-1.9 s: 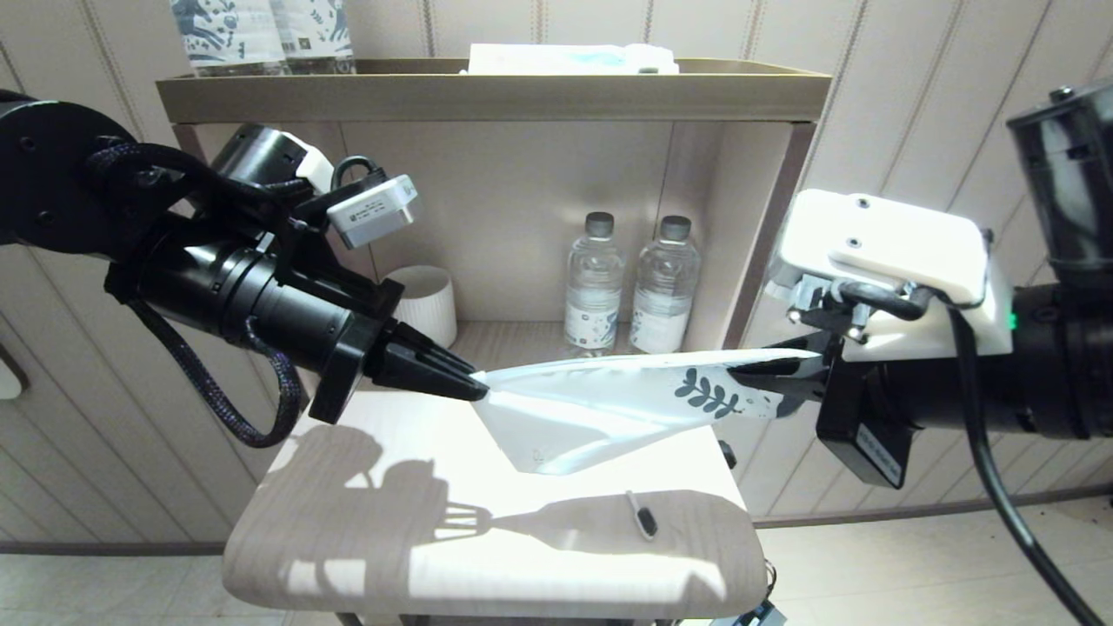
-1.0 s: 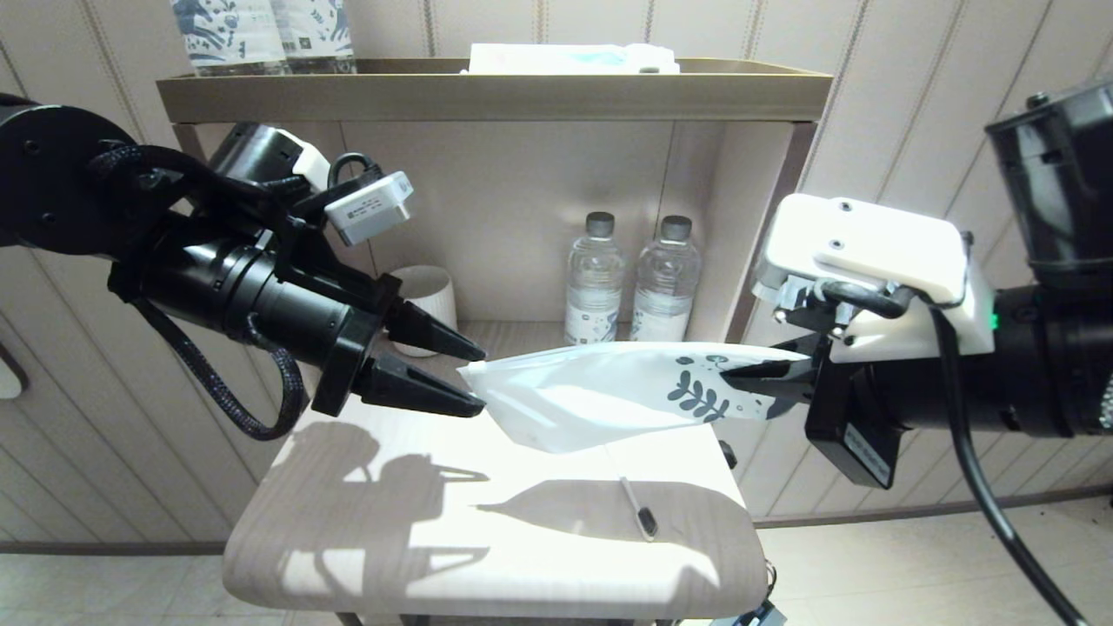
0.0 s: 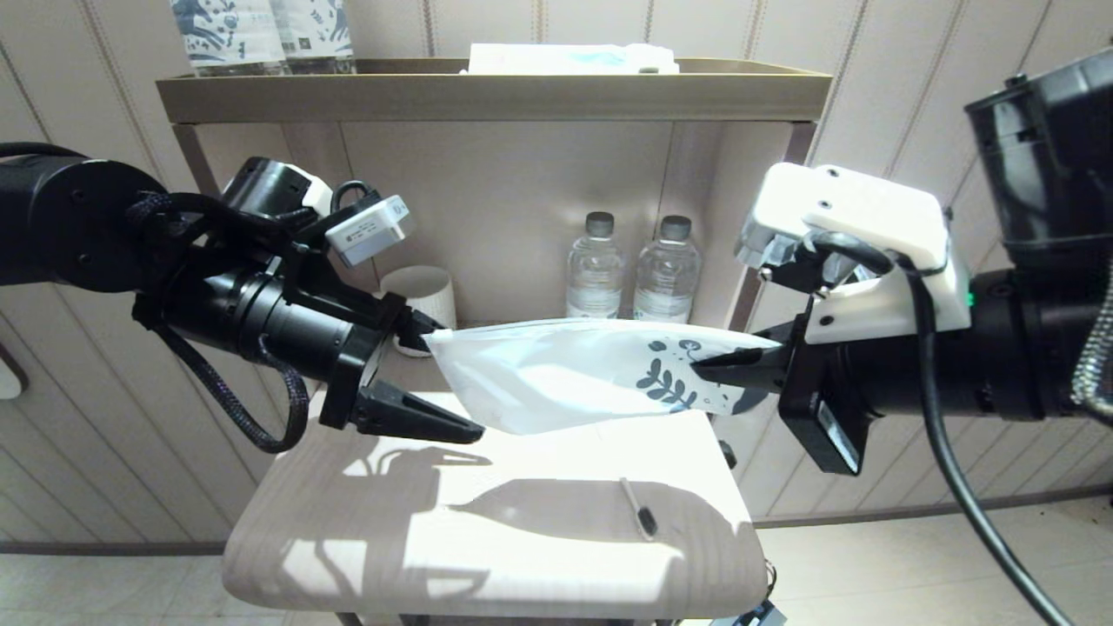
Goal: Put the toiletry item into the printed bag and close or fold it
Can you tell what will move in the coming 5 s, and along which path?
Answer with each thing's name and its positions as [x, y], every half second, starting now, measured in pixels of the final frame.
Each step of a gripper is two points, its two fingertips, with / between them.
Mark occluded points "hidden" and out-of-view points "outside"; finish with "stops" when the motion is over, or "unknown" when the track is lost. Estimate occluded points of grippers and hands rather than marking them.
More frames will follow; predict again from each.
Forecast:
white leaf-printed bag: [591, 372] [575, 371] [571, 373] [574, 379] [574, 379] [572, 380] [571, 381] [569, 383] [568, 386] [544, 377] [507, 359]
robot's left gripper: [487, 356]/[481, 432] [498, 358]/[490, 439] [499, 367]/[494, 425] [497, 392]/[497, 394] [497, 391]/[497, 393] [497, 392]/[497, 394] [498, 391]/[498, 393] [497, 393]/[497, 395] [496, 393]/[496, 395] [495, 392]/[495, 394] [464, 374]/[464, 375]
robot's right gripper: [697, 369]/[699, 365] [685, 368]/[687, 364] [681, 370]/[682, 366] [676, 376]/[678, 372] [676, 384]/[678, 380] [670, 379]/[672, 375] [672, 388]/[674, 384] [669, 396]/[671, 392] [666, 406]/[669, 400] [652, 441]/[683, 373] [679, 424]/[740, 345]

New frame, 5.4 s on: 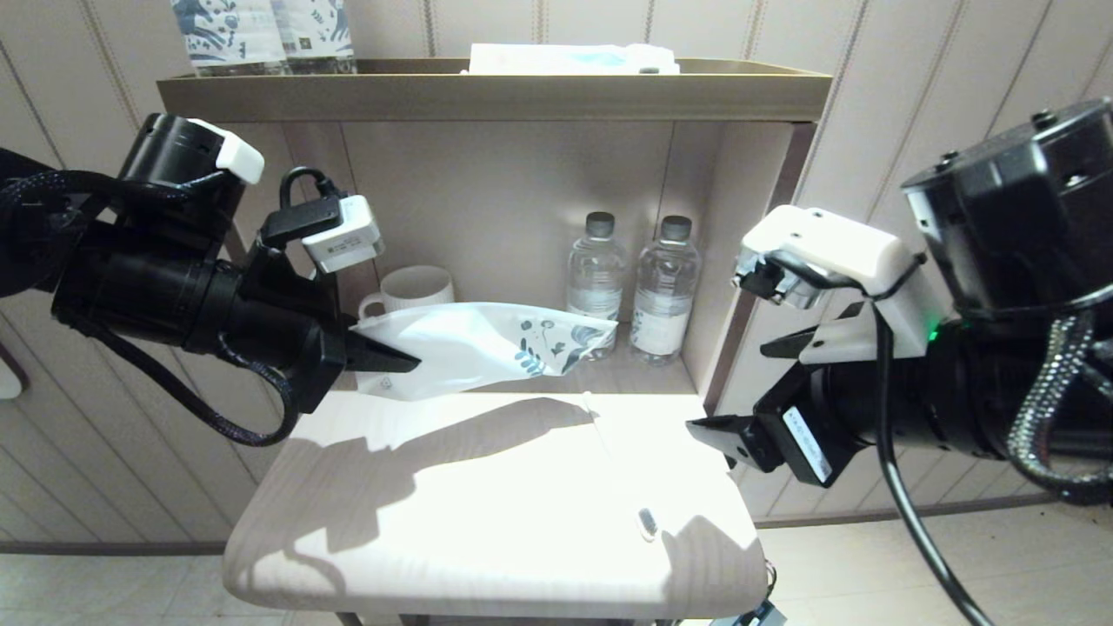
white leaf-printed bag: [476, 344] [462, 354] [458, 360] [457, 363] [457, 364] [457, 365] [457, 363] [458, 362] [462, 371] [466, 380] [496, 377]
white toothbrush with dark bristles: [621, 469] [621, 469] [621, 469] [621, 469] [621, 469] [621, 469] [622, 469] [631, 468] [686, 471] [741, 474] [769, 504]
robot's left gripper: [416, 357]/[417, 359] [401, 364]/[402, 366] [400, 376]/[401, 378] [403, 378]/[404, 380] [403, 379]/[404, 381] [403, 382]/[404, 384] [403, 380]/[404, 382] [402, 379]/[403, 381] [407, 357]/[407, 358] [420, 382]/[421, 384] [464, 383]/[465, 385]
robot's right gripper: [689, 430]/[765, 352] [620, 488]/[696, 412] [575, 475]/[647, 416] [566, 457]/[642, 418] [579, 463]/[636, 434] [578, 470]/[643, 437] [585, 465]/[633, 441] [610, 457]/[614, 455] [626, 438]/[630, 436] [680, 417]/[684, 415] [663, 454]/[667, 452]

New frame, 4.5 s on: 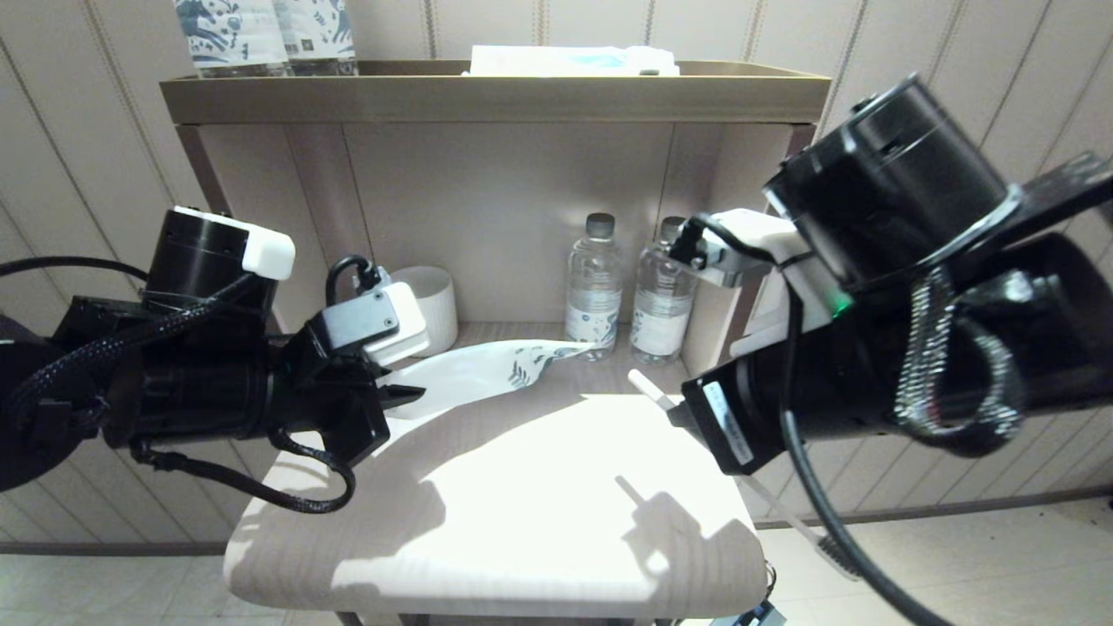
white leaf-printed bag: [466, 381] [497, 378] [517, 393] [530, 421] [515, 419] [509, 415] [510, 409] [511, 404] [510, 401] stops
white toothbrush with dark bristles: [744, 475] [768, 503] [755, 493] [742, 499] [757, 471] [744, 456] [698, 456] [672, 451] [683, 439] [694, 427] [685, 425]
robot's left gripper: [423, 385]/[424, 387] [466, 384]/[467, 386] [484, 398]/[485, 400] [504, 426]/[505, 429] [480, 434]/[481, 436] [475, 416]/[476, 418] [477, 410]/[478, 412] stops
robot's right gripper: [680, 417]/[684, 414] [660, 456]/[664, 454] [659, 445]/[663, 443] [648, 455]/[653, 453] [690, 416]/[694, 415] [694, 411]/[699, 410] [659, 412]/[663, 411] [609, 414]/[613, 413] [651, 397]/[655, 396] [678, 396]/[682, 395] [649, 374]/[653, 373]

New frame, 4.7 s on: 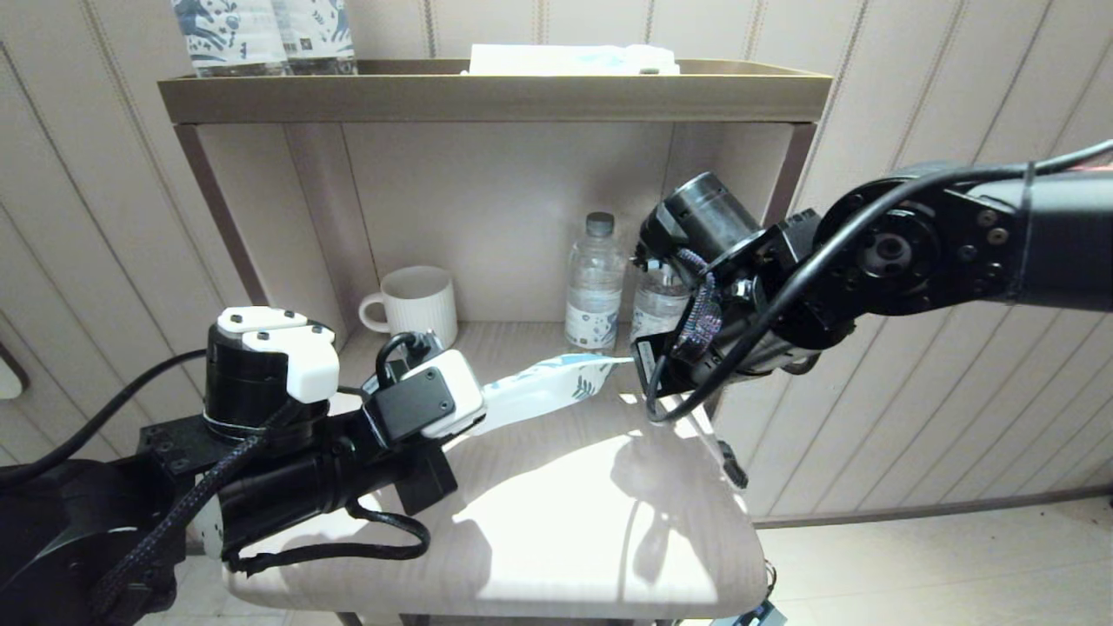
white leaf-printed bag: [508, 396] [506, 393] [505, 389] [507, 399] [503, 394] [501, 385] [496, 385] [486, 381] [473, 378] stops
white toothbrush with dark bristles: [699, 421] [672, 428] [645, 436] [689, 429] [687, 410] [647, 400] [618, 400] [593, 404] [582, 414] [645, 389] [719, 391]
robot's left gripper: [484, 407]/[486, 409] [486, 406]/[487, 409] [486, 408]/[487, 411] [466, 429]/[467, 431] [451, 413]/[452, 415] [456, 415]/[457, 417] [460, 424]/[461, 426] [466, 417]/[466, 419] [472, 412]/[472, 414] [464, 407]/[465, 409] [449, 395]/[450, 397]
robot's right gripper: [665, 380]/[669, 379] [636, 375]/[640, 374] [601, 383]/[605, 382] [653, 380]/[658, 379] [670, 368]/[674, 367] [622, 352]/[626, 351] [603, 340]/[607, 340] [575, 337]/[580, 337] [521, 354]/[525, 353] [571, 336]/[576, 335] [656, 316]/[661, 316]

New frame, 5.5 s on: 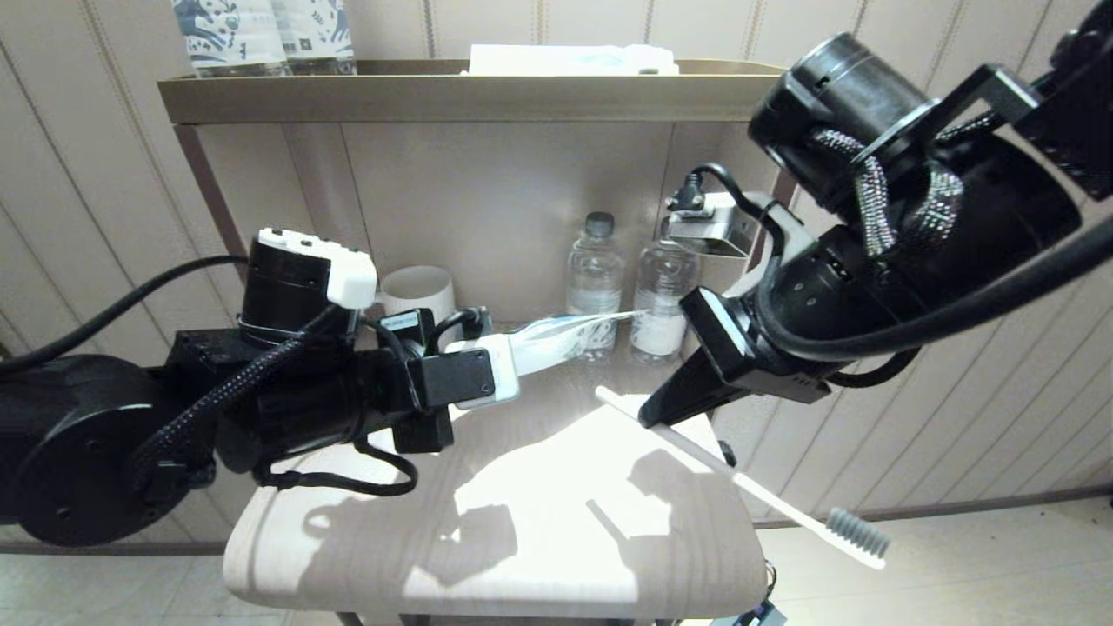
white leaf-printed bag: [518, 353] [531, 363] [537, 366] [541, 368] [550, 375] [556, 382] [561, 388] [563, 391] [577, 403] [589, 438] [596, 460]
white toothbrush with dark bristles: [744, 476] [714, 458] [687, 442] [676, 433] [681, 428] [684, 432] [685, 443] [677, 442] [683, 455] [711, 475] [734, 489]
robot's left gripper: [481, 363]/[481, 365] [496, 365]/[497, 367] [499, 371]/[499, 373] [505, 373]/[505, 375] [510, 384]/[511, 386] [507, 395]/[507, 397] [508, 392]/[508, 395] [508, 393]/[509, 395] [523, 394]/[523, 396] [536, 441]/[536, 444] [527, 461]/[527, 464]
robot's right gripper: [650, 424]/[654, 425] [629, 410]/[633, 411] [619, 401]/[622, 402] [610, 394]/[614, 395] [618, 385]/[622, 386] [627, 377]/[631, 378] [627, 404]/[631, 404] [617, 407]/[621, 408] [618, 423]/[622, 423] [636, 442]/[639, 441] [666, 478]/[667, 475]

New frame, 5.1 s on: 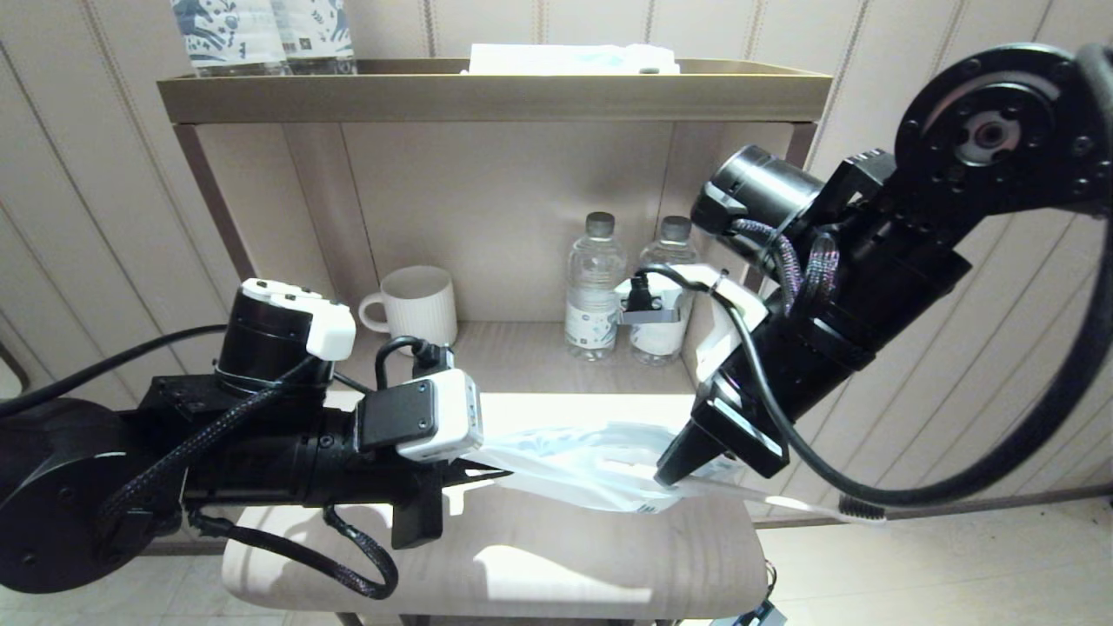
white leaf-printed bag: [598, 464] [596, 477] [588, 480] [577, 479] [578, 484] [579, 490] [578, 483] [574, 471] [571, 463] [574, 441] [576, 403]
white toothbrush with dark bristles: [739, 492] [727, 500] [699, 499] [664, 494] [664, 495] [663, 497] hidden hidden hidden hidden hidden
robot's left gripper: [521, 458]/[521, 461] [515, 462]/[515, 465] [513, 474]/[513, 477] [510, 473]/[510, 476] [509, 486]/[509, 489] [510, 483]/[510, 486] [510, 483]/[510, 486] [509, 485]/[509, 488] [510, 486]/[510, 489] [511, 480]/[511, 483] [512, 462]/[512, 465]
robot's right gripper: [662, 483]/[664, 479] [651, 507]/[652, 502] [612, 497]/[613, 492] [595, 494]/[595, 489] [600, 513]/[600, 508] [595, 504]/[596, 500] [590, 514]/[592, 482] [575, 529]/[584, 455] [563, 505]/[575, 416] [596, 455]/[604, 365] [702, 395]/[704, 332]

